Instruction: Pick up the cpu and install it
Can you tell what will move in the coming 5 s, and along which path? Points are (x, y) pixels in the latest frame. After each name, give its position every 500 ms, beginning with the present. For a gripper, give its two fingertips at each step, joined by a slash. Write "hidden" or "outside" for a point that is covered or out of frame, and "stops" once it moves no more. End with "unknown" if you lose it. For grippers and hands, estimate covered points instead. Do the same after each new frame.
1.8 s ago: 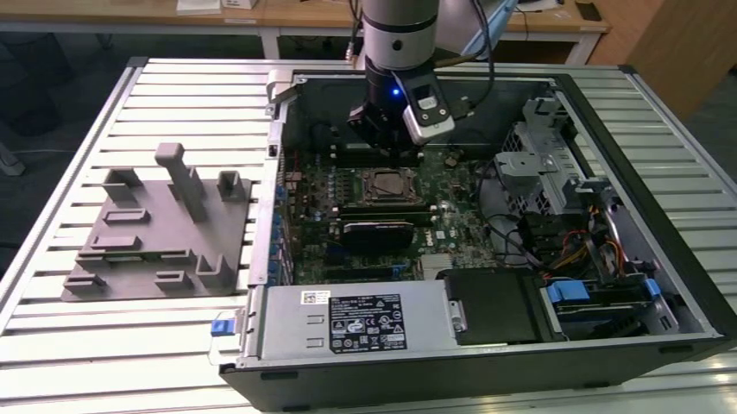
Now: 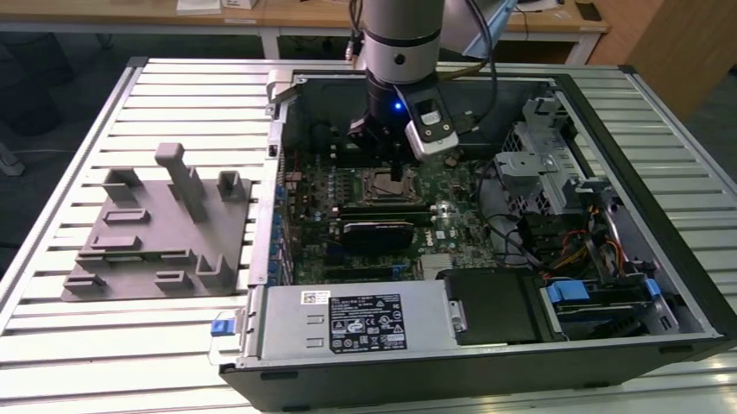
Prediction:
gripper: (397, 177)/(396, 177) (396, 181)/(396, 181) (395, 184)/(395, 184) (395, 188)/(394, 188) (391, 189)/(391, 189) (388, 190)/(388, 190) (382, 192)/(382, 192) (378, 193)/(378, 193) stops

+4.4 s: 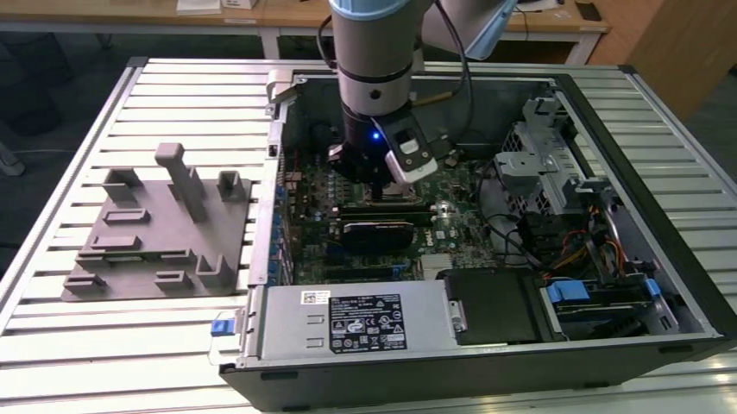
gripper: (377, 196)/(377, 196) (375, 196)/(375, 196) (373, 196)/(373, 196) (371, 197)/(371, 197) (369, 197)/(369, 197) (367, 198)/(367, 198) (366, 199)/(365, 199) stops

